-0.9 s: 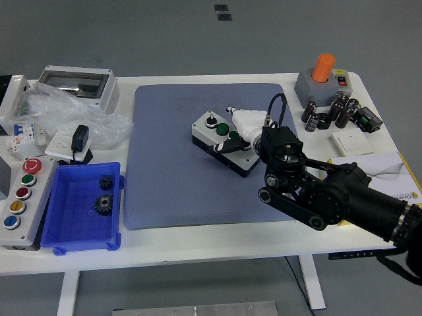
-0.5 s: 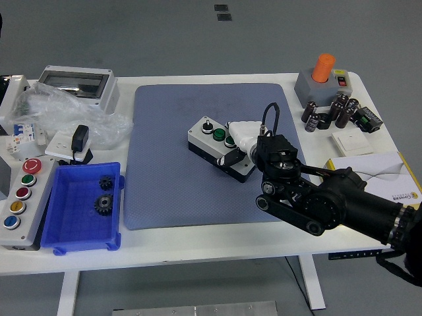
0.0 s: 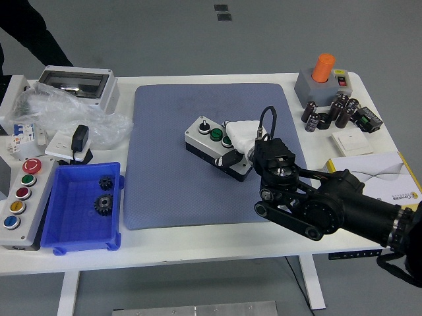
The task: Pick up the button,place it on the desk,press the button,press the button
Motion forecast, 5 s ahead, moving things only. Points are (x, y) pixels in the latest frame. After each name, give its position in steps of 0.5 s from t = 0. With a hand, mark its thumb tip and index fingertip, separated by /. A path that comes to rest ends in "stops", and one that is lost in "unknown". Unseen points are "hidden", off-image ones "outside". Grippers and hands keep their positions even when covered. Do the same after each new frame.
grey four-button control box: (218, 148) (207, 144) (196, 157) (205, 163) (209, 164) stops
white five-fingered robot hand: (216, 163)/(224, 124) (209, 163)/(207, 120) (204, 177)/(188, 134) (213, 181)/(197, 141) (216, 182)/(201, 142) (220, 180)/(203, 142) (217, 180)/(203, 138) (235, 164)/(229, 114) (255, 167)/(247, 119) (257, 172)/(241, 140) (255, 176)/(237, 150)
human hand on the left: outside (33, 6)/(28, 10) (28, 9)/(30, 19) outside (6, 43)/(3, 48) (13, 51)/(6, 57) (8, 57)/(4, 62) (4, 55)/(3, 61) (4, 44)/(2, 50) outside outside
human hand on the right: outside outside outside (93, 6)/(96, 9) (113, 33)/(117, 35) (131, 56)/(134, 59) (120, 52)/(124, 54) (113, 50)/(117, 52) (110, 49)/(114, 51) (72, 52)/(78, 53) outside

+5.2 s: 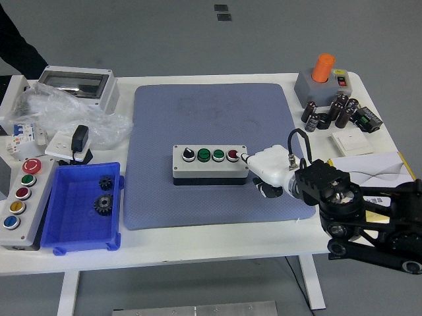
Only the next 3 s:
white five-fingered robot hand: (255, 180)/(236, 154) (257, 170)/(239, 144) (288, 140)/(285, 101) (340, 79)/(346, 44) (394, 33)/(390, 23) (388, 55)/(376, 36) (356, 65)/(354, 46)

